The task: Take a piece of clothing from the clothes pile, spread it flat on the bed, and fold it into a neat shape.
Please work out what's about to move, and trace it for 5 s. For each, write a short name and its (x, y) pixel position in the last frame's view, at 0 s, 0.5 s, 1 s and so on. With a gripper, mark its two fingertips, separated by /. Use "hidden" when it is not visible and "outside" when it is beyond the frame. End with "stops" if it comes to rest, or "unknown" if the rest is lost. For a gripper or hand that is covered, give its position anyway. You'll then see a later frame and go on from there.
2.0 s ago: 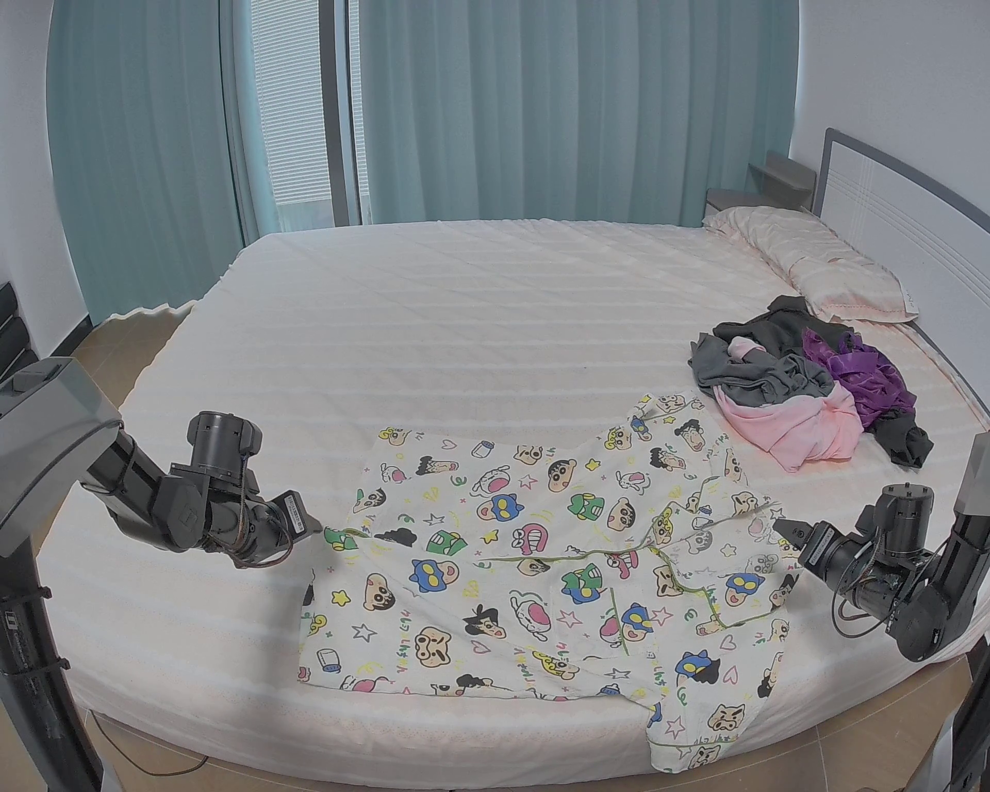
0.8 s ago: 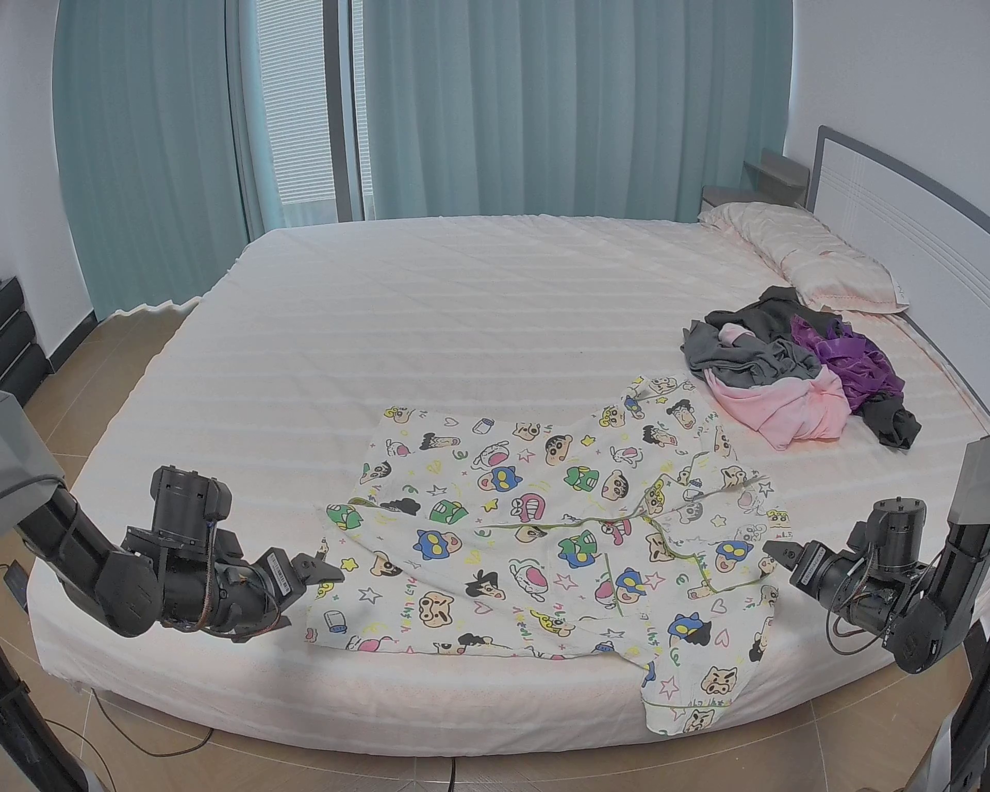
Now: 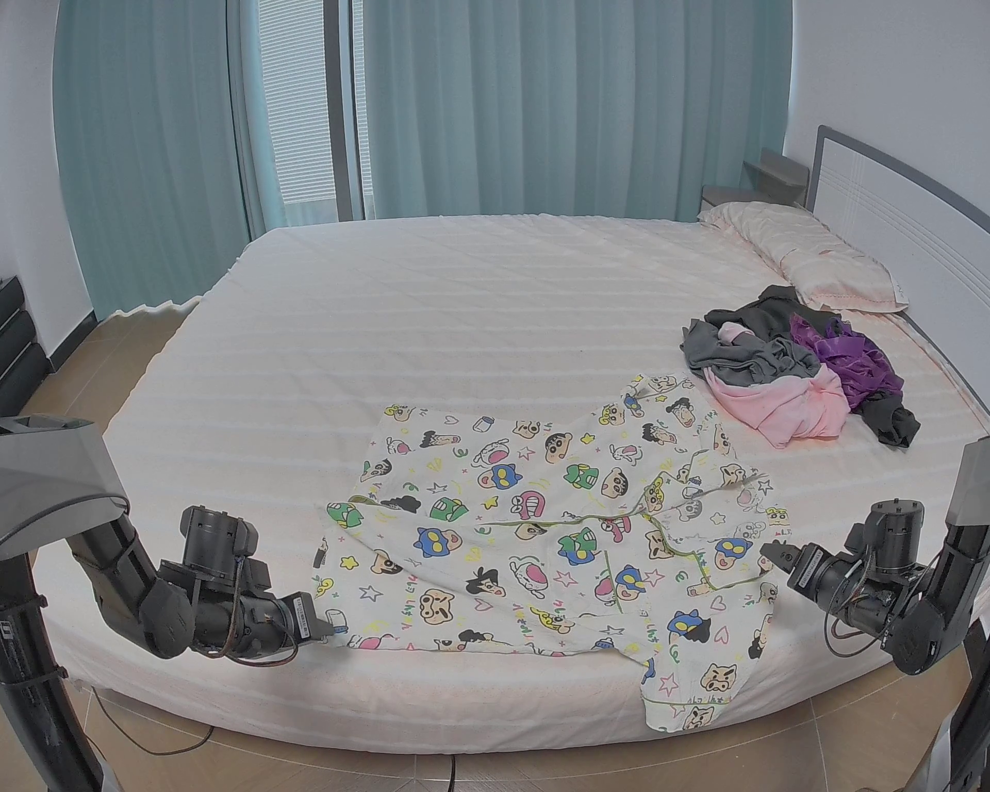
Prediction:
robot's left gripper: (321, 633)/(331, 630) (301, 669)/(304, 668) (277, 670)/(280, 670) (279, 676)/(283, 676) (280, 678)/(284, 678) (280, 677)/(284, 677) (284, 678)/(288, 677) (285, 678)/(289, 678) stops
robot's right gripper: (765, 548)/(809, 578) (750, 575)/(798, 599) (733, 602)/(782, 620) (719, 587)/(767, 605) (722, 595)/(770, 611) (739, 583)/(742, 584) (728, 538)/(751, 546) (738, 583)/(783, 594) (720, 664)/(769, 658) (715, 672)/(743, 668) (752, 686)/(755, 686)

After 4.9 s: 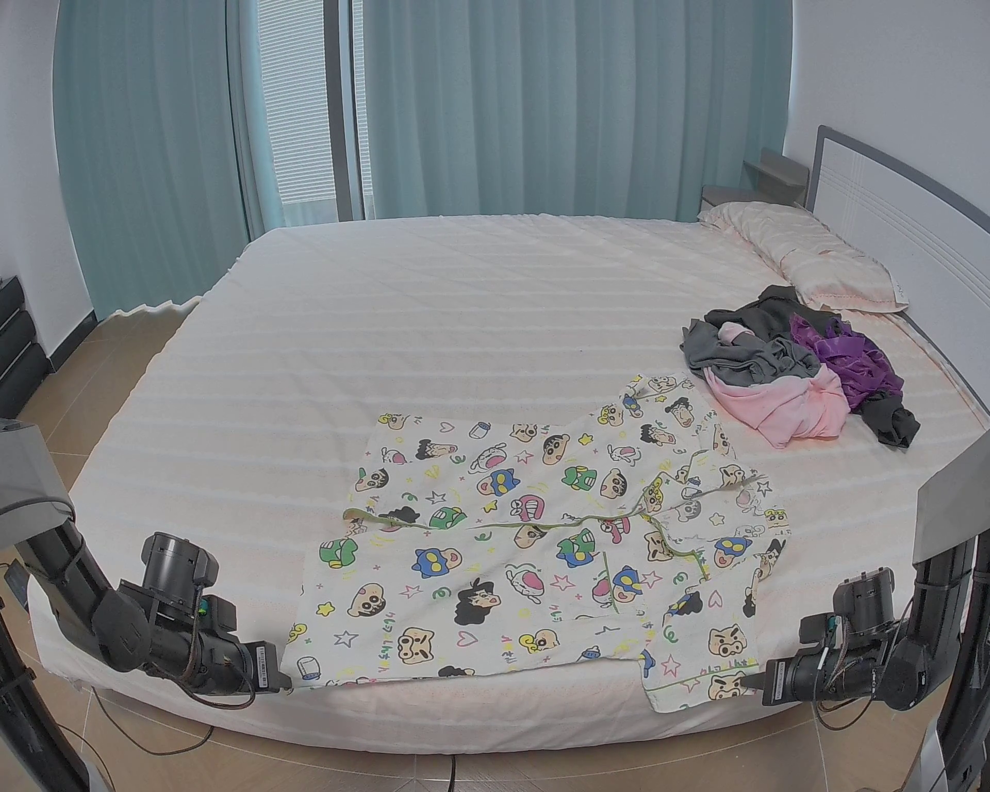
white cartoon-print pajama shirt: (552, 554) (551, 563) (550, 569) (549, 576) (550, 596) (551, 621) (531, 629) (523, 639) stops
robot's left gripper: (284, 683)/(288, 682) (280, 704)/(284, 704) (255, 705)/(312, 710) (247, 654)/(309, 634) (253, 624)/(312, 596) (256, 627)/(315, 599) (263, 629)/(322, 600) (262, 621)/(320, 588) (268, 523)/(322, 484) (302, 489)/(352, 452) (320, 506)/(368, 470)
robot's right gripper: (745, 680)/(748, 680) (771, 712)/(774, 711) (756, 714)/(800, 702) (772, 614)/(818, 624) (761, 569)/(806, 583) (760, 574)/(804, 588) (760, 575)/(804, 589) (759, 580)/(804, 594) stops

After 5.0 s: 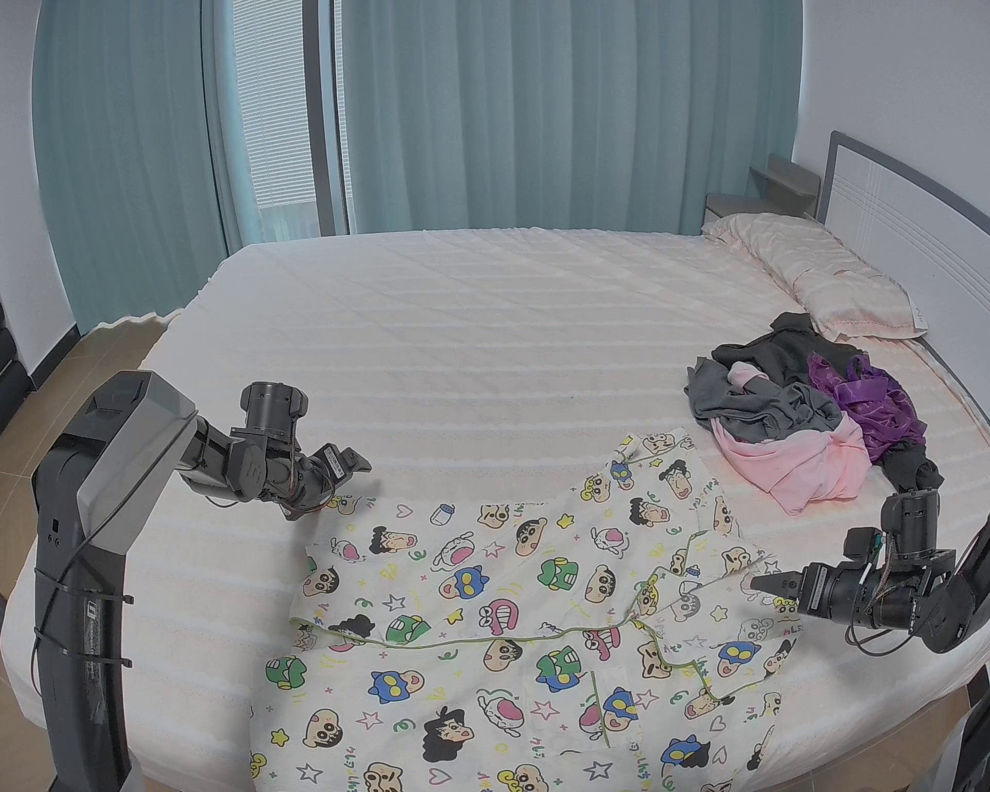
robot's left gripper: (320, 506)/(368, 470) (340, 487)/(343, 485) (318, 451)/(321, 449) (305, 449)/(308, 446) (296, 449)/(298, 447) (299, 482)/(302, 480) (308, 481)/(311, 479) (307, 481)/(309, 478) (302, 494)/(305, 491) (302, 507)/(305, 505) (303, 512)/(306, 509)
robot's right gripper: (754, 582)/(800, 596) (754, 580)/(800, 594) (753, 556)/(799, 571) (743, 510)/(788, 531) (716, 472)/(764, 497) (685, 462)/(736, 484) (689, 492)/(704, 495) (709, 516)/(714, 517) (685, 450)/(734, 476) (660, 439)/(706, 472) (661, 450)/(691, 471)

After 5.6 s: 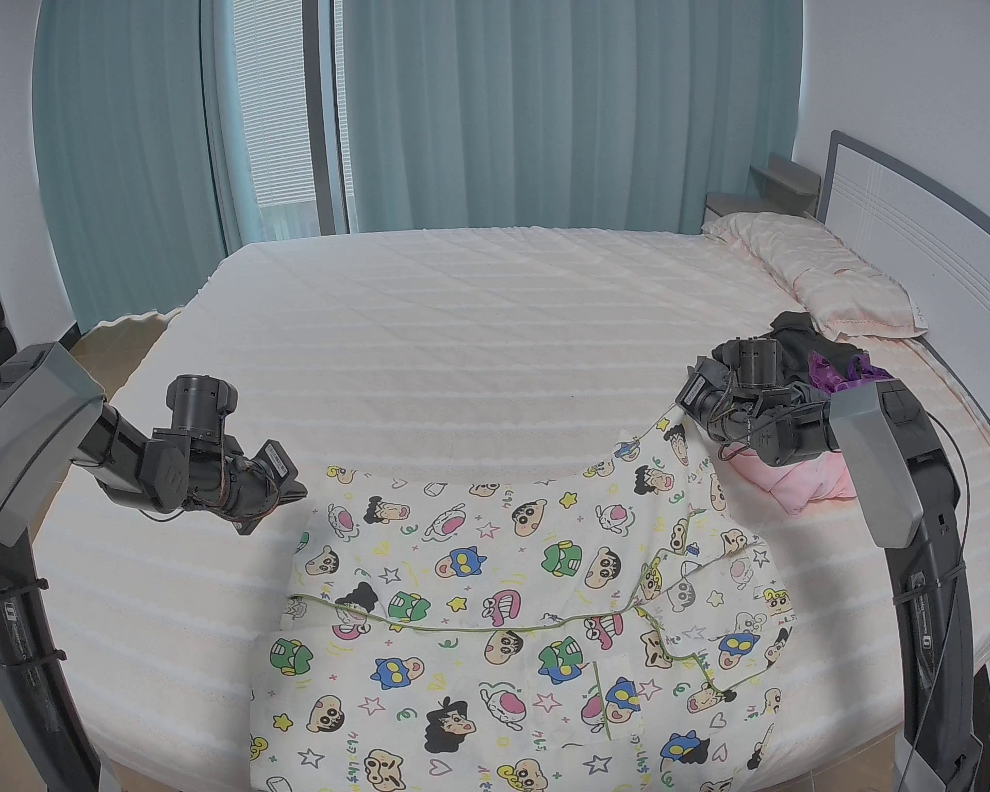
robot's left gripper: (303, 494)/(305, 492) (306, 482)/(309, 479) (305, 484)/(347, 440) (323, 493)/(365, 452) (331, 467)/(334, 464) (322, 444)/(324, 442) (321, 449)/(325, 444) (290, 473)/(330, 431) (277, 475)/(318, 430) (274, 483)/(315, 438) (267, 504)/(310, 457)
robot's right gripper: (686, 401)/(688, 403) (687, 411)/(690, 413) (687, 424)/(690, 426) (687, 422)/(689, 424) (688, 409)/(690, 411) (693, 380)/(695, 382) (686, 393)/(691, 396) (672, 398)/(717, 425) (667, 441)/(712, 461) (707, 456)/(709, 458) (695, 448)/(733, 467)

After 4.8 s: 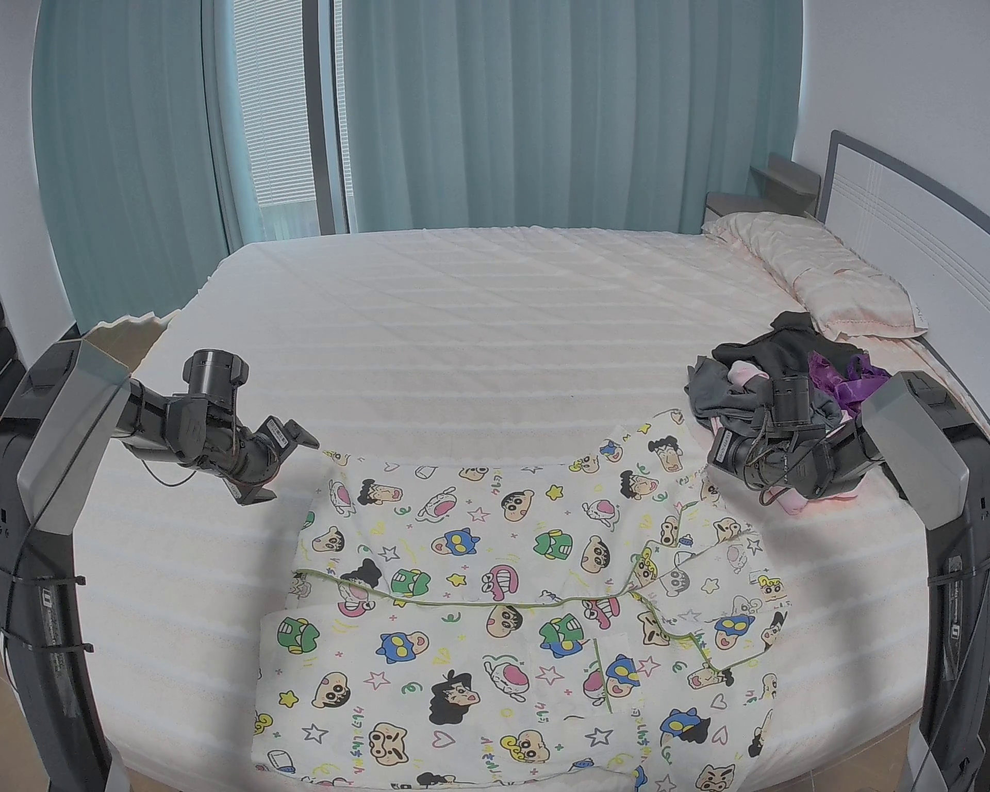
robot's left gripper: (272, 494)/(314, 447) (260, 543)/(306, 497) (252, 600)/(301, 563) (255, 624)/(310, 594) (265, 627)/(320, 598) (299, 655)/(359, 636) (315, 695)/(380, 685) (324, 715)/(393, 711) (277, 634)/(337, 609) (258, 613)/(310, 580) (291, 633)/(345, 598)
robot's right gripper: (712, 455)/(718, 458) (698, 456)/(747, 482) (711, 519)/(763, 545) (710, 535)/(760, 567) (706, 550)/(758, 580) (702, 557)/(753, 586) stops

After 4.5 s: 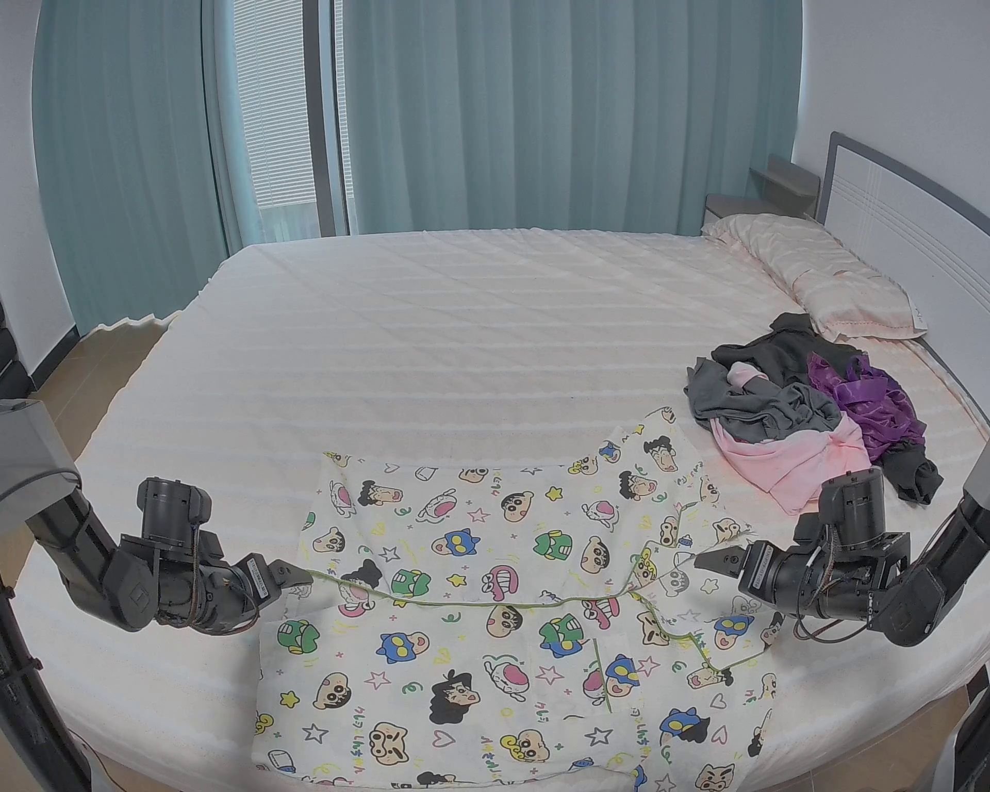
robot's left gripper: (258, 613)/(310, 580) (291, 633)/(345, 598) (314, 658)/(374, 629) (344, 684)/(409, 660) (352, 700)/(418, 678) (360, 720)/(429, 702) (360, 716)/(429, 689) (333, 702)/(391, 656) (340, 694)/(392, 644) (352, 689)/(397, 631) (299, 623)/(336, 562)

